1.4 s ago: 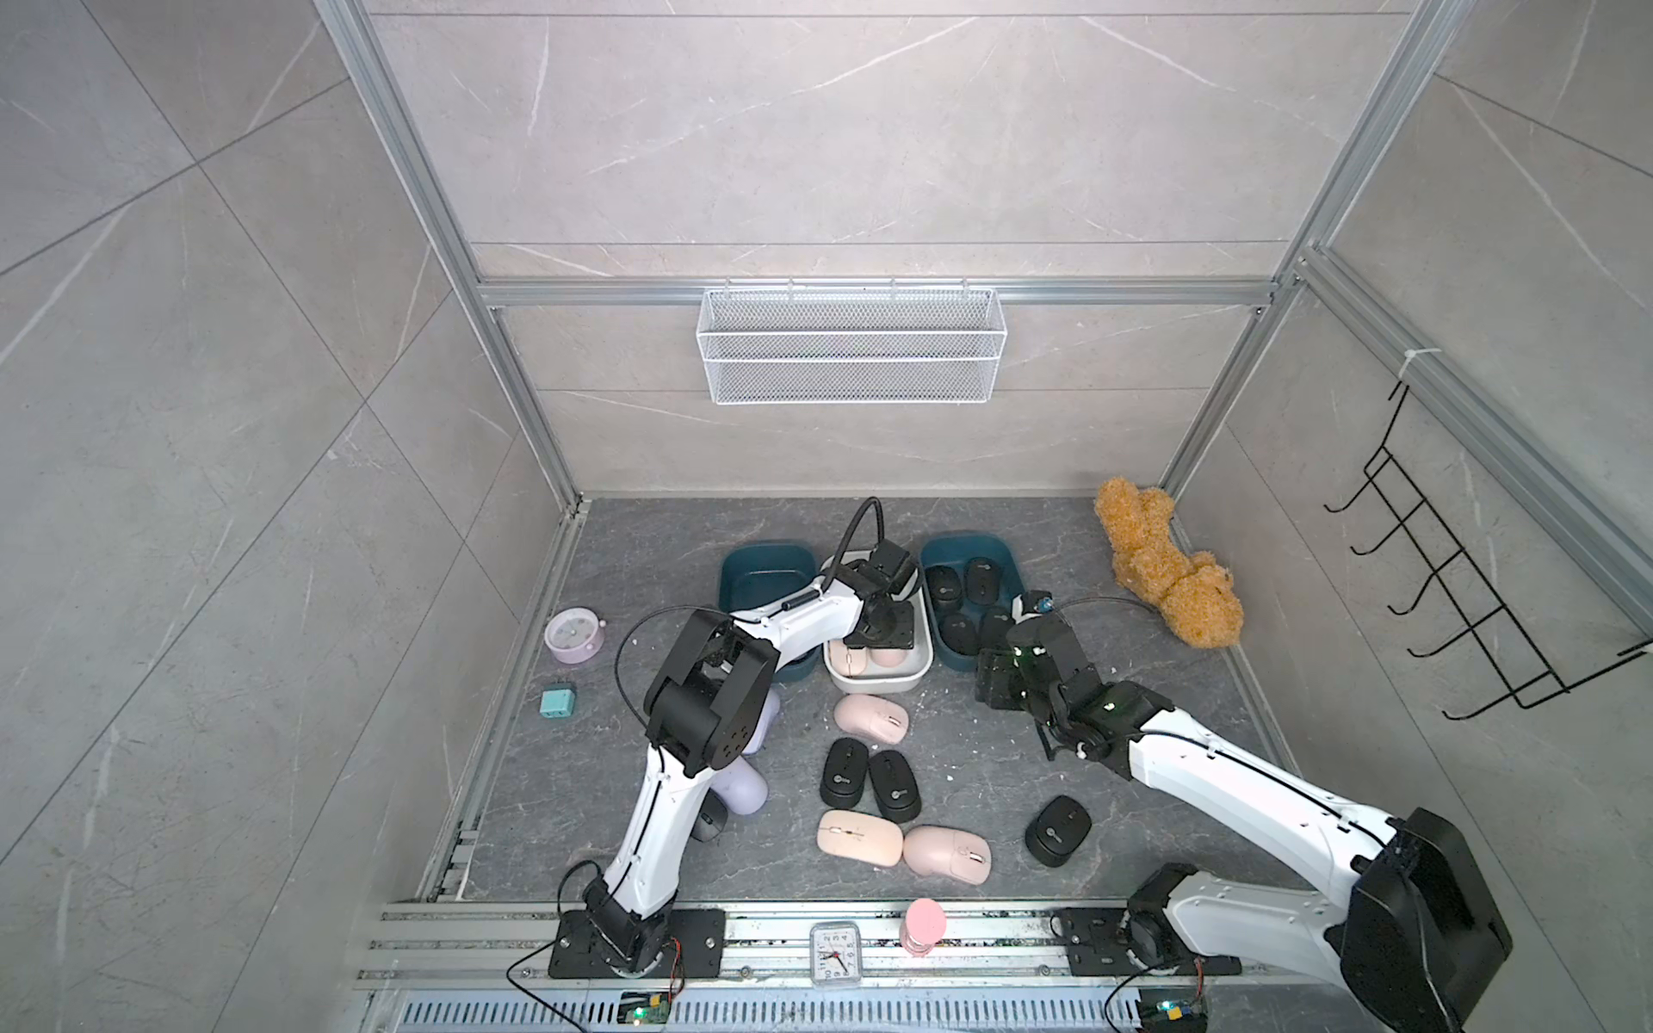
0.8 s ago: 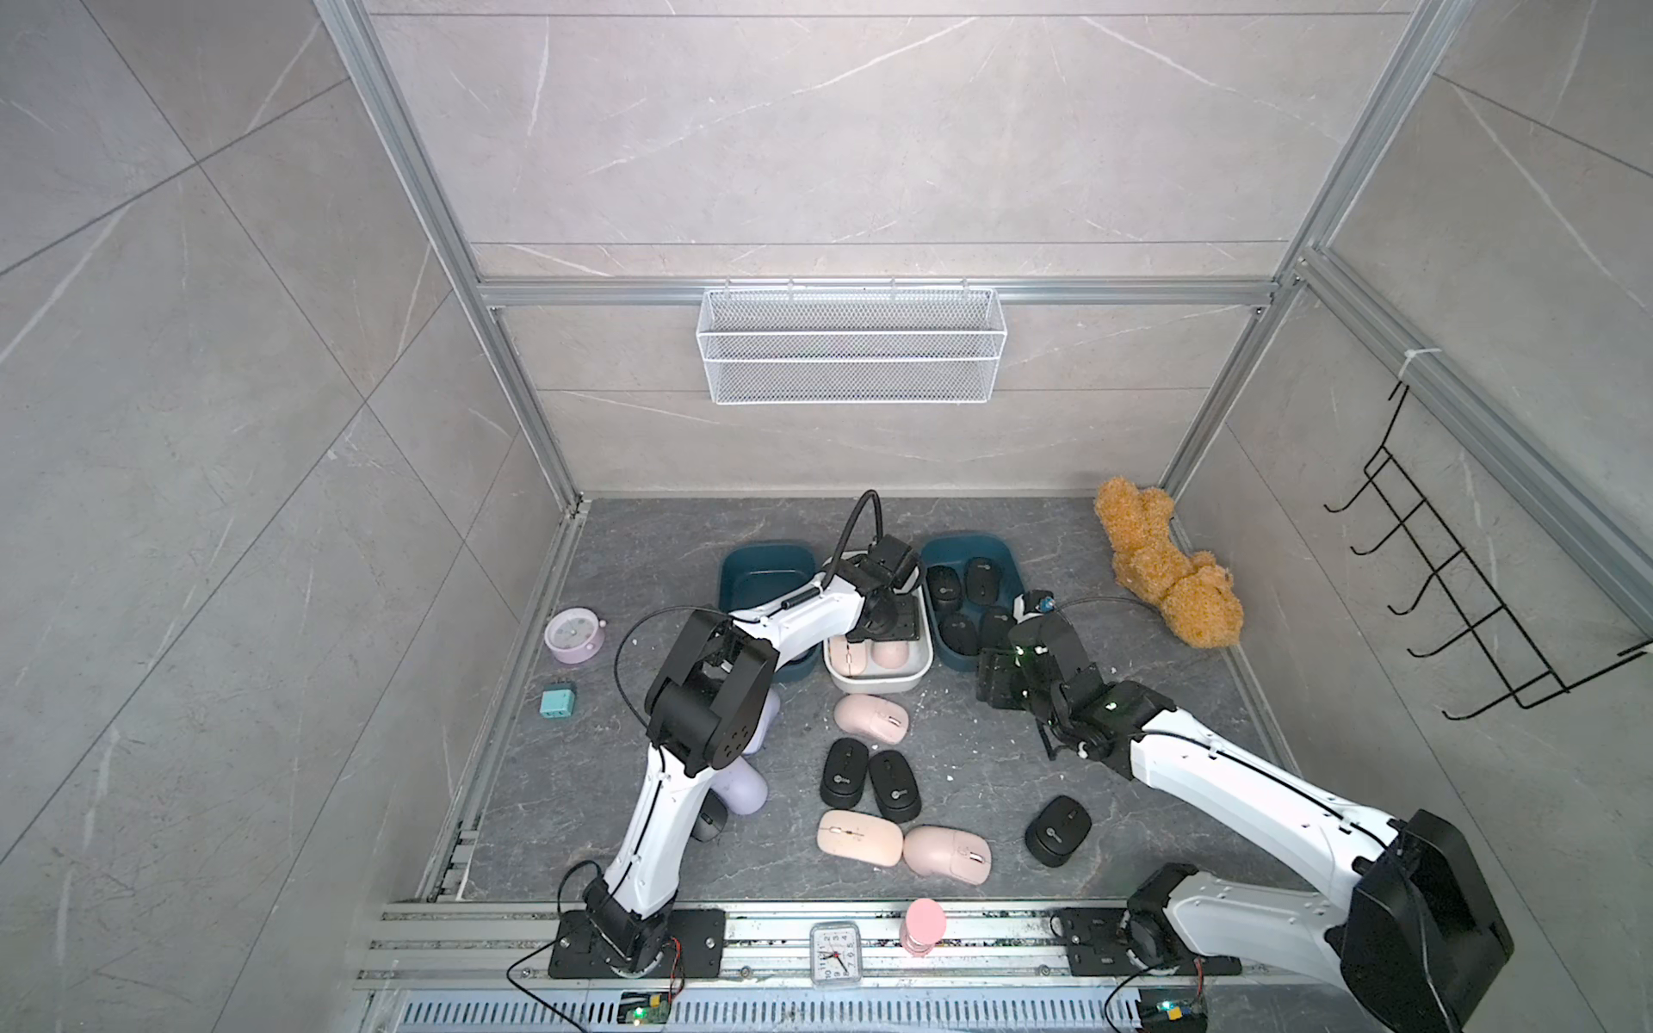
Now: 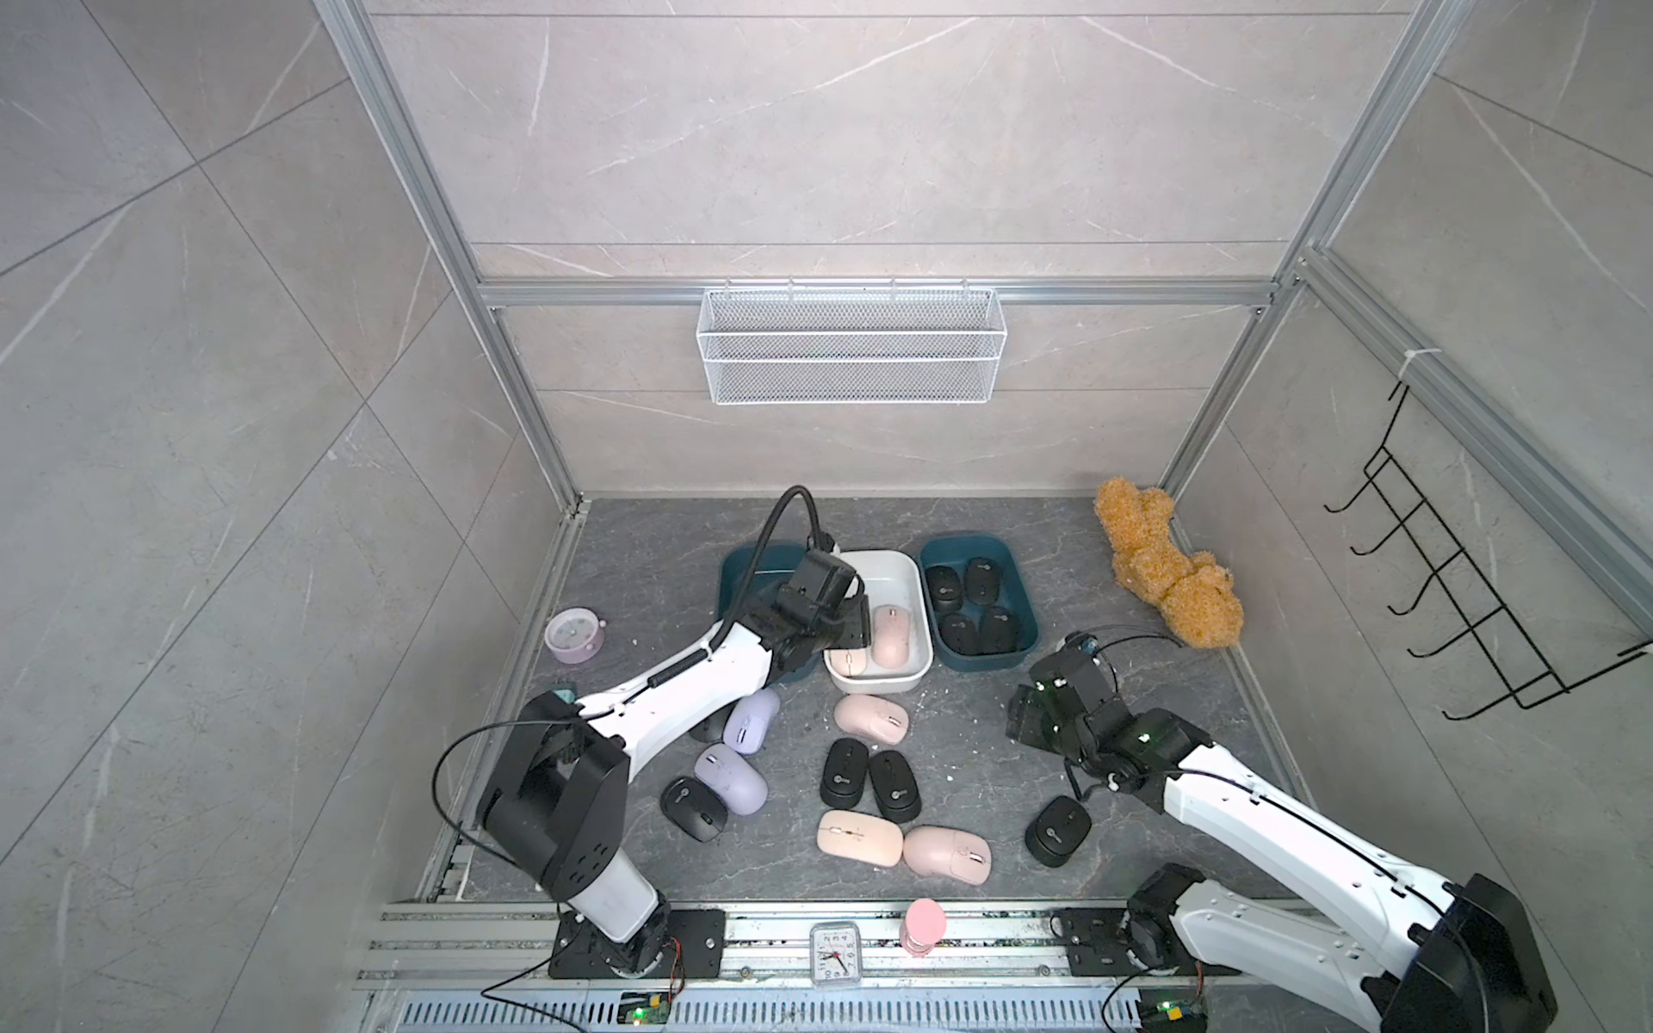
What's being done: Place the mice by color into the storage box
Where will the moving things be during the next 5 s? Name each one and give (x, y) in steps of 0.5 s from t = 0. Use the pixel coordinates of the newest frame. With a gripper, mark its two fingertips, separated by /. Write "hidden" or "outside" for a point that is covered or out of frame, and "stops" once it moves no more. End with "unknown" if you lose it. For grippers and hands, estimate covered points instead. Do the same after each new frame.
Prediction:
black mouse: (1056, 829) (1056, 829) (1056, 829) (1056, 829) (1056, 829) (1047, 796) (1031, 742) (1007, 657) (988, 614) (978, 606) (971, 604)
robot's left gripper: (827, 618)/(867, 615) (773, 641)/(816, 639) (767, 640)/(810, 637) (767, 639)/(810, 635) (767, 640)/(810, 637) (768, 644)/(810, 640) (772, 642)/(814, 636) stops
robot's right gripper: (1010, 704)/(1056, 717) (1043, 771)/(1095, 798) (1042, 801)/(1094, 832) (1034, 817)/(1083, 849) (1034, 820)/(1074, 847) (1027, 803)/(1068, 827) (1013, 737)/(1055, 751) (985, 648)/(1024, 655) (971, 594)/(1009, 595) (964, 597)/(1001, 595) (956, 594)/(992, 591)

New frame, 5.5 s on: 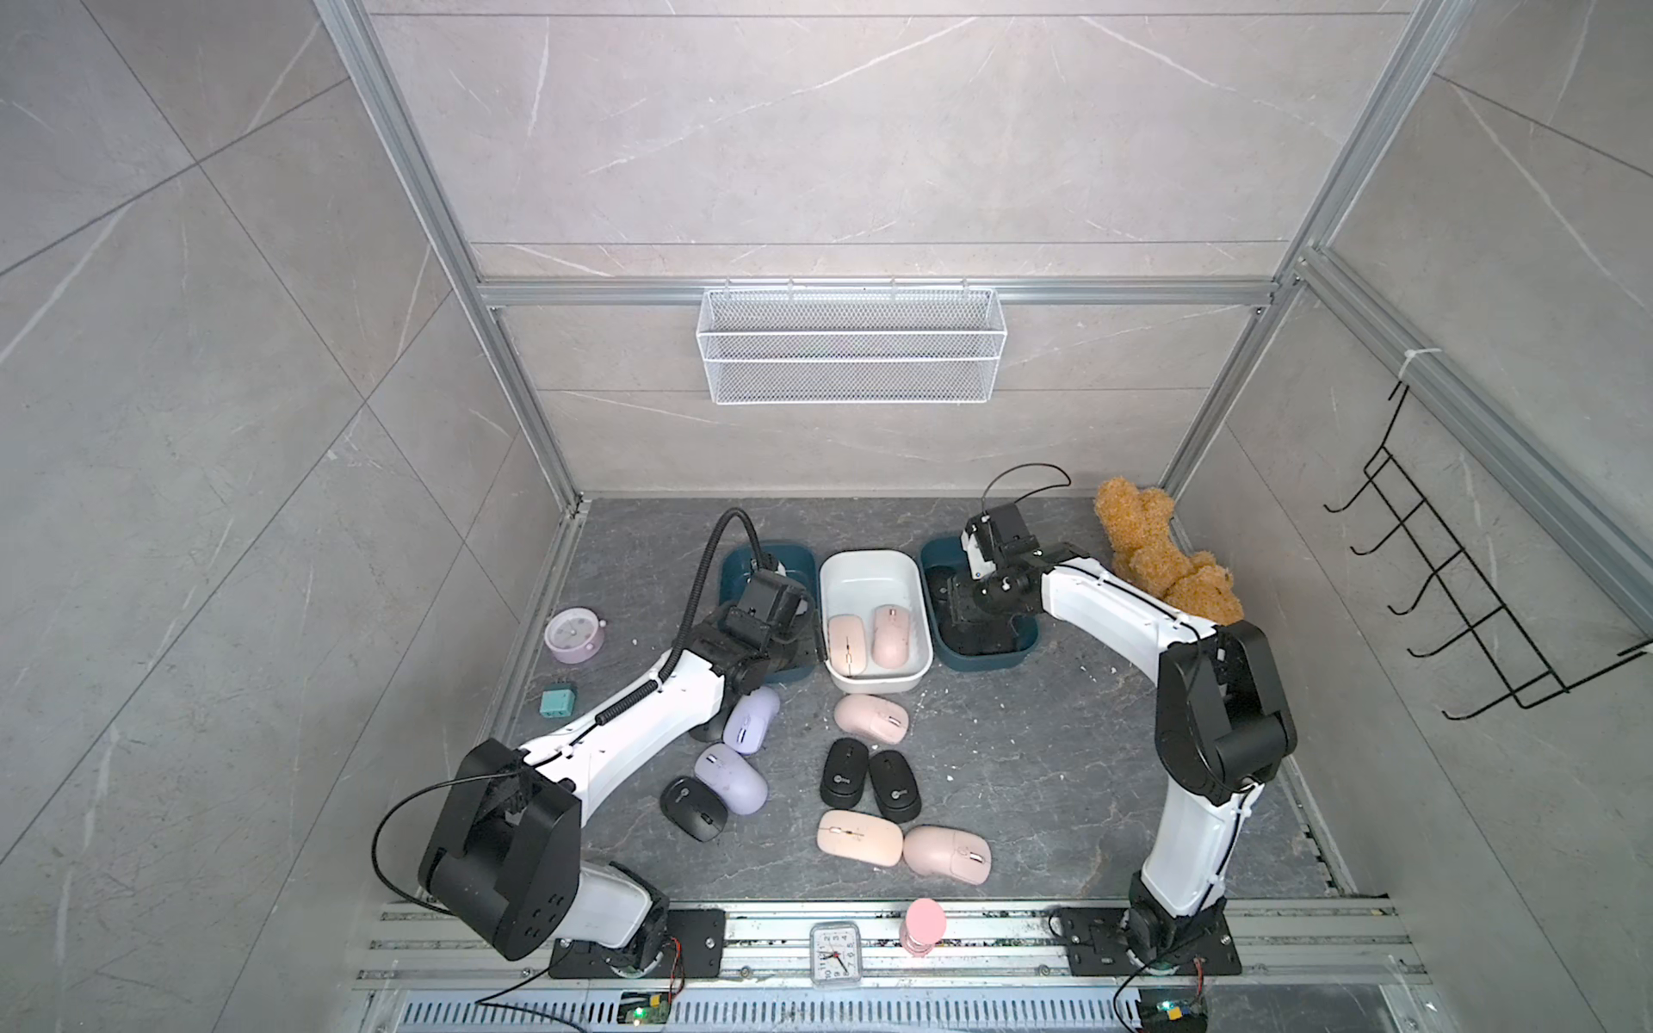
robot's left gripper: (779, 642)/(820, 633) (779, 642)/(820, 633) (779, 642)/(820, 633) (778, 642)/(819, 633) (759, 637)/(802, 628) (723, 694)/(768, 687) (722, 724)/(768, 716) (726, 717)/(771, 709) (733, 718)/(776, 713) (737, 719)/(779, 716) (751, 718)/(786, 721)

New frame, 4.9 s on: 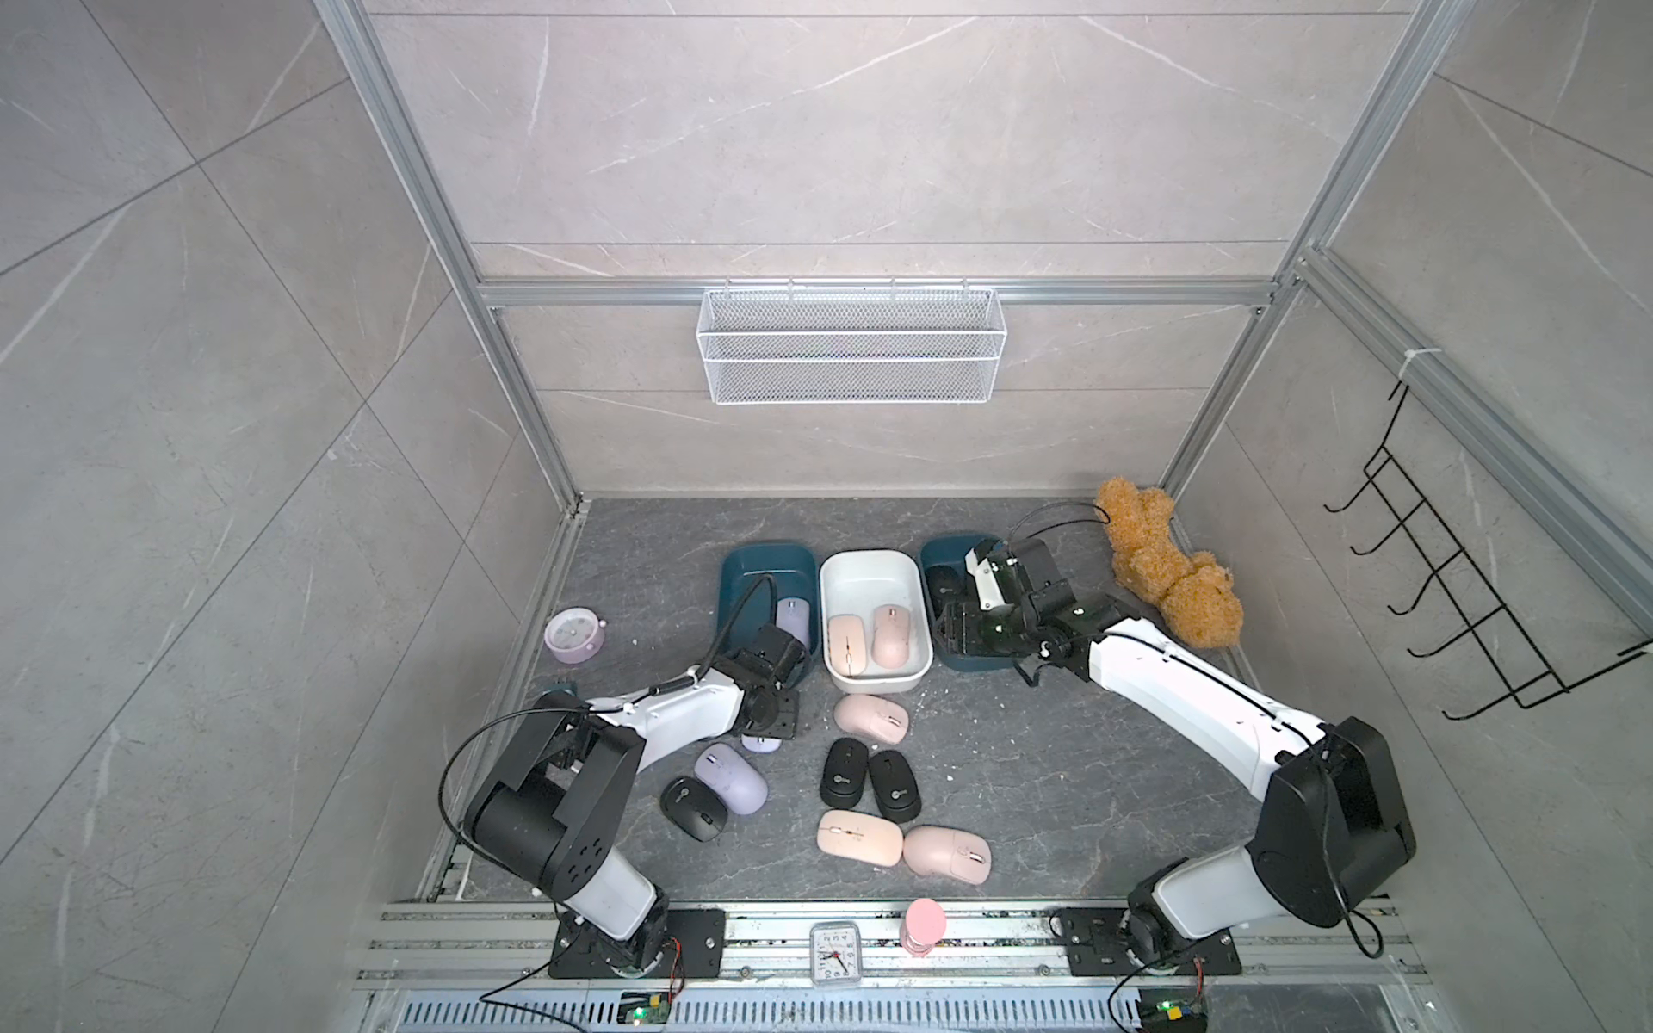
purple mouse: (762, 723) (772, 733) hidden (742, 628) (753, 619) (757, 618) (756, 621) (754, 625) stops
robot's left gripper: (748, 719)/(785, 721) (762, 733)/(797, 739) (750, 674)/(790, 676) (720, 623)/(758, 621) (746, 609)/(782, 606) (747, 613)/(780, 610) (743, 623)/(776, 620) (741, 625)/(774, 622) (740, 622)/(772, 618) (736, 624)/(774, 620) (735, 602)/(772, 597)
robot's right gripper: (935, 631)/(974, 631) (935, 631)/(974, 631) (943, 638)/(981, 639) (947, 652)/(985, 654) (954, 662)/(992, 665) (946, 665)/(983, 668) (942, 673)/(979, 676) stops

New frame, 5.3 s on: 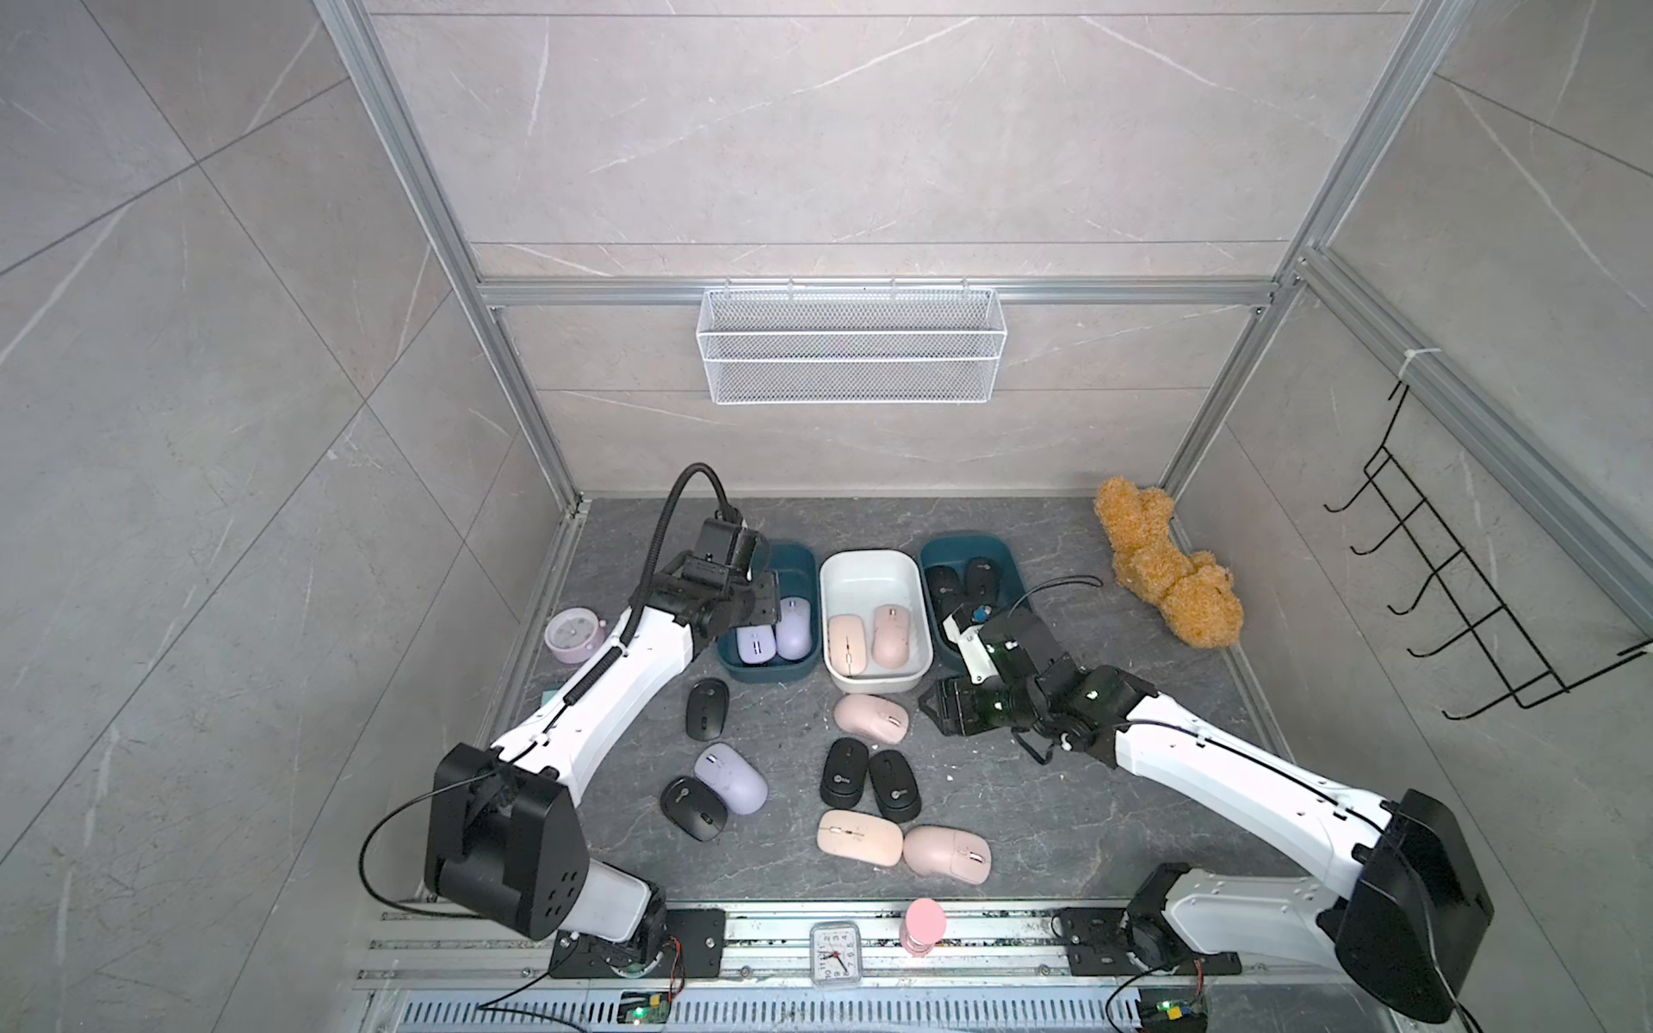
pink mouse: (948, 852) (948, 852) (948, 852) (948, 852) (955, 850) (966, 848) (976, 847) hidden hidden (878, 607) (860, 597)
robot's left gripper: (734, 600)/(773, 595) (723, 646)/(764, 640) (719, 654)/(761, 648) (719, 654)/(760, 648) (719, 654)/(760, 648) (718, 654)/(759, 648) (718, 654)/(760, 648) (720, 653)/(761, 647) (737, 608)/(778, 609) stops
robot's right gripper: (921, 703)/(957, 694) (935, 823)/(972, 799) (948, 878)/(992, 843) (939, 889)/(988, 850) (940, 866)/(994, 834) (937, 839)/(984, 818) (955, 851)/(996, 832) (962, 830)/(1001, 816) (941, 739)/(981, 728) (883, 641)/(923, 633) (846, 599)/(882, 593)

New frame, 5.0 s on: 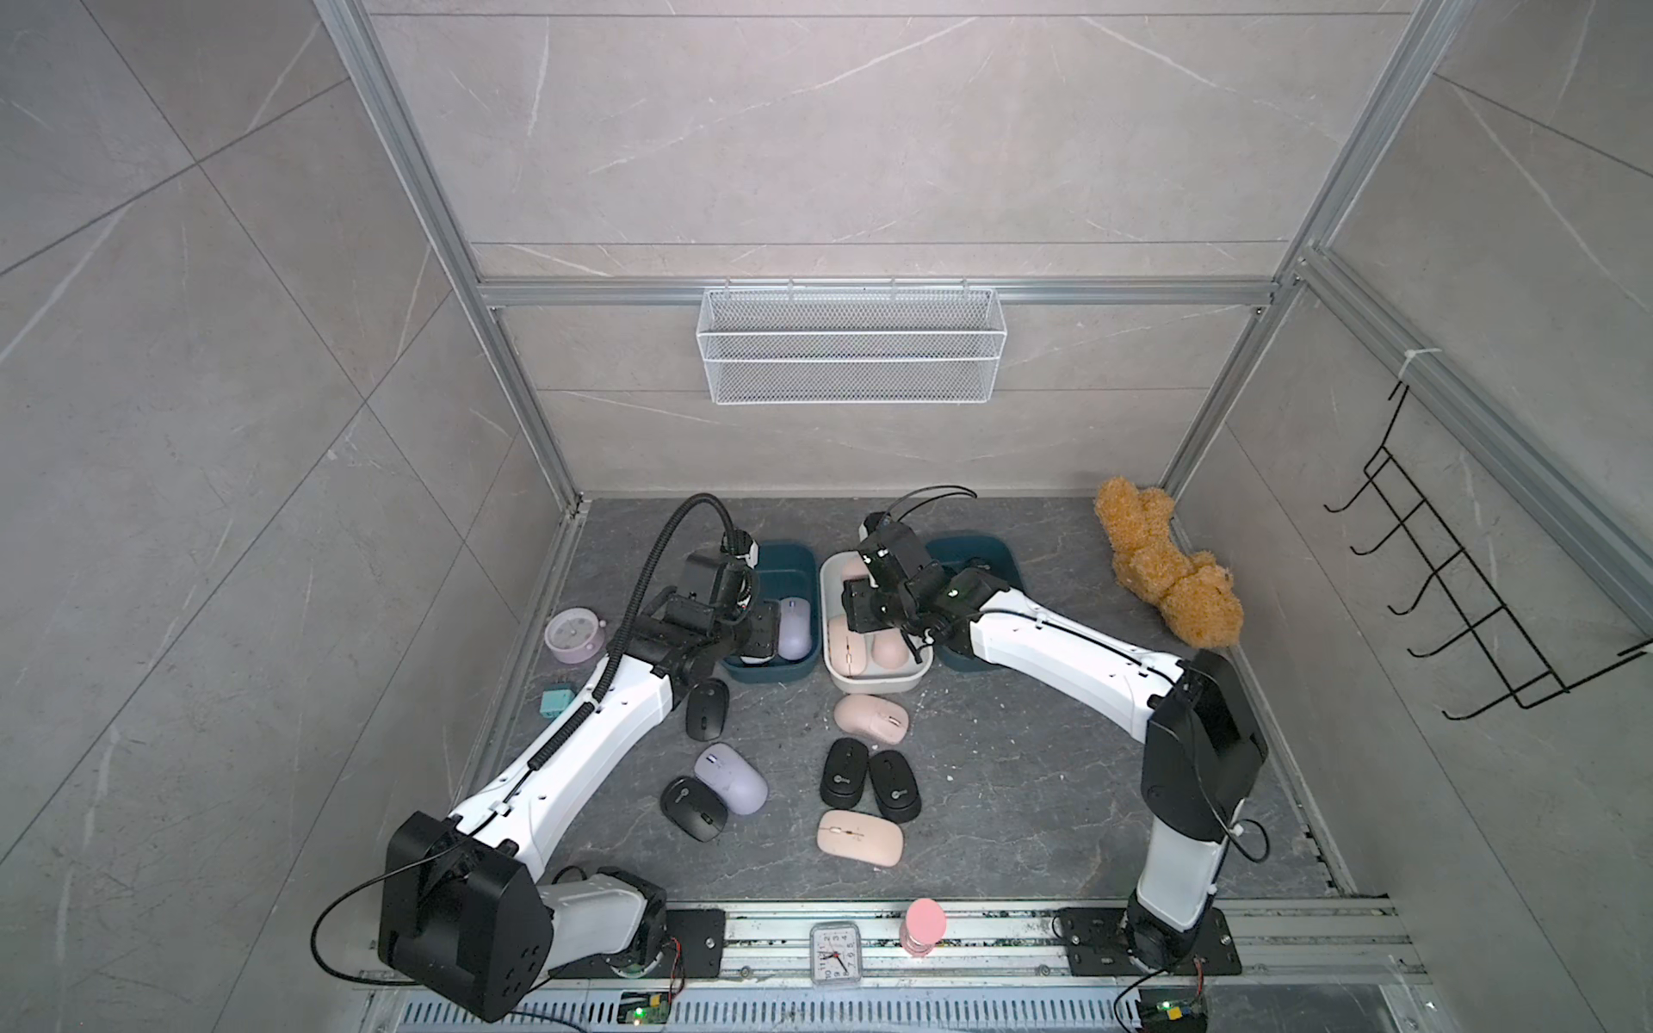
robot's left gripper: (736, 616)/(777, 619) (736, 615)/(777, 618) (735, 615)/(776, 619) (735, 615)/(776, 619) (736, 615)/(776, 619) (735, 615)/(776, 619) (735, 614)/(776, 619) (735, 614)/(776, 619) (736, 615)/(777, 620) (737, 630)/(778, 627) (697, 707)/(739, 692)
robot's right gripper: (846, 599)/(882, 593) (842, 587)/(875, 583) (834, 594)/(867, 590) (831, 591)/(864, 587) (831, 591)/(864, 588) (831, 594)/(864, 591) (831, 602)/(867, 598) (831, 603)/(868, 600) (854, 594)/(894, 592) (891, 658)/(931, 652) (885, 698)/(923, 688)

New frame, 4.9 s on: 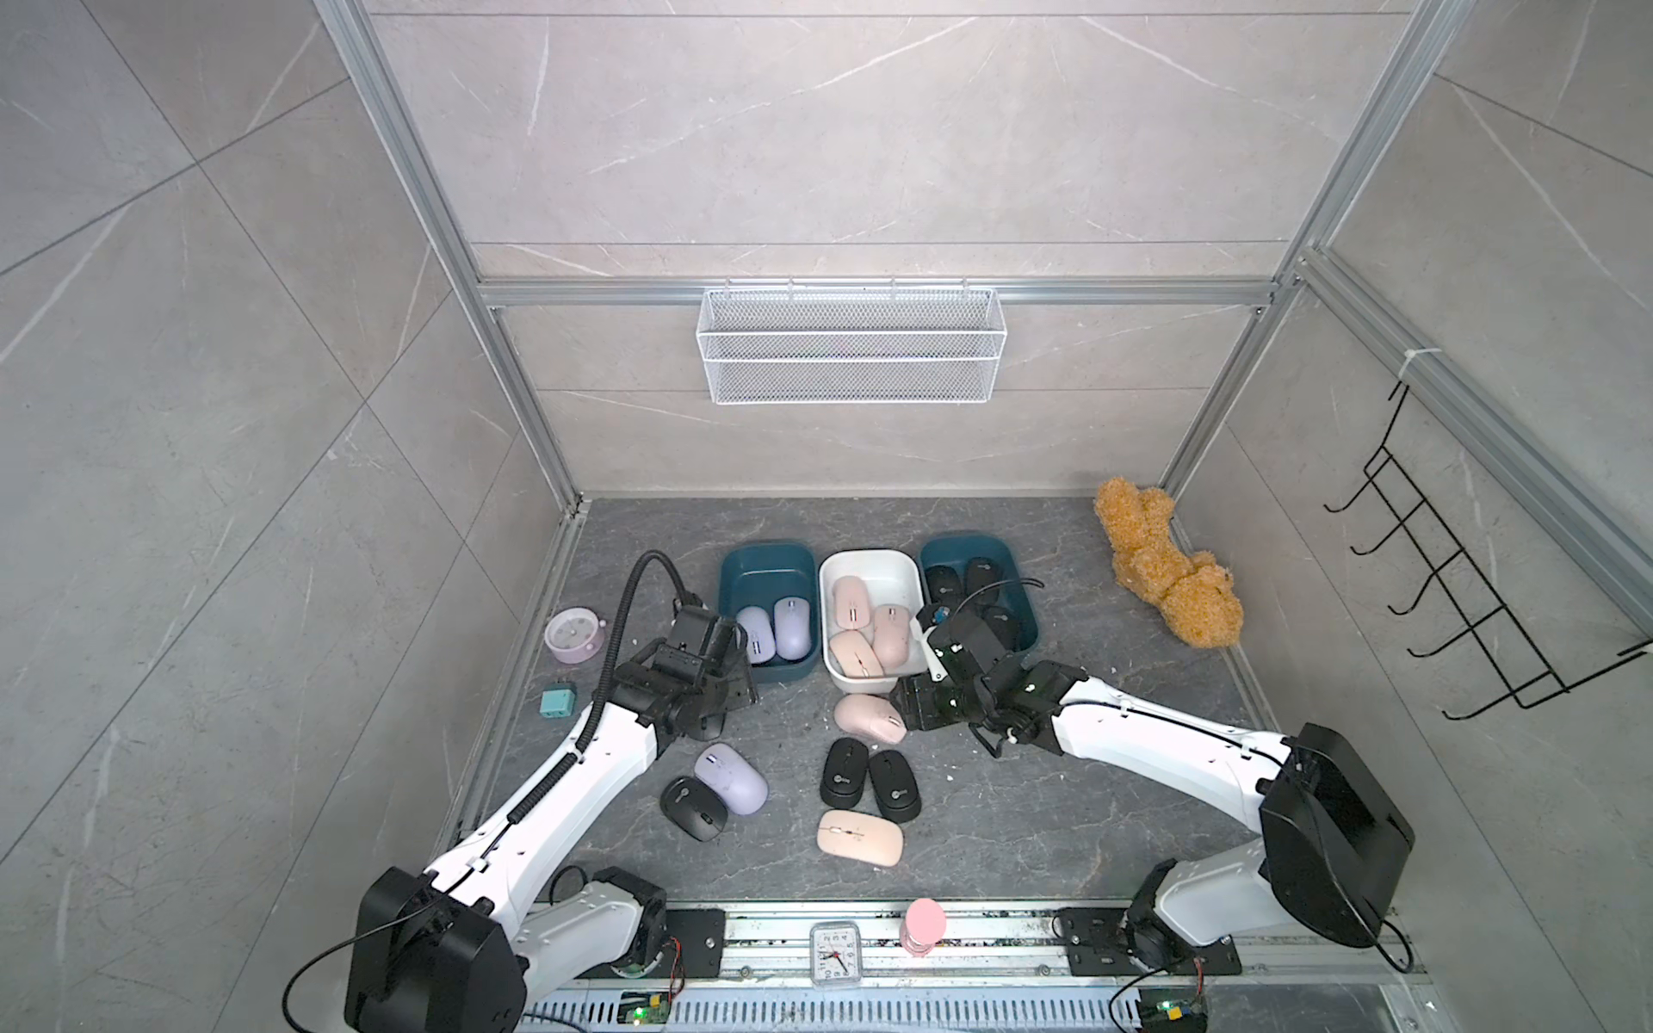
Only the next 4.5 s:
flat black mouse: (894, 785) (894, 785) (894, 785) (894, 785) (891, 785) (887, 785) (890, 777) (903, 734) (939, 663) (968, 607)
robot's right gripper: (891, 698)/(929, 689) (874, 742)/(910, 727) (881, 788)/(920, 771) (876, 796)/(914, 778) (874, 796)/(913, 777) (874, 796)/(911, 777) (875, 786)/(912, 769) (878, 735)/(918, 718) (928, 643)/(969, 633) (955, 597)/(995, 593)

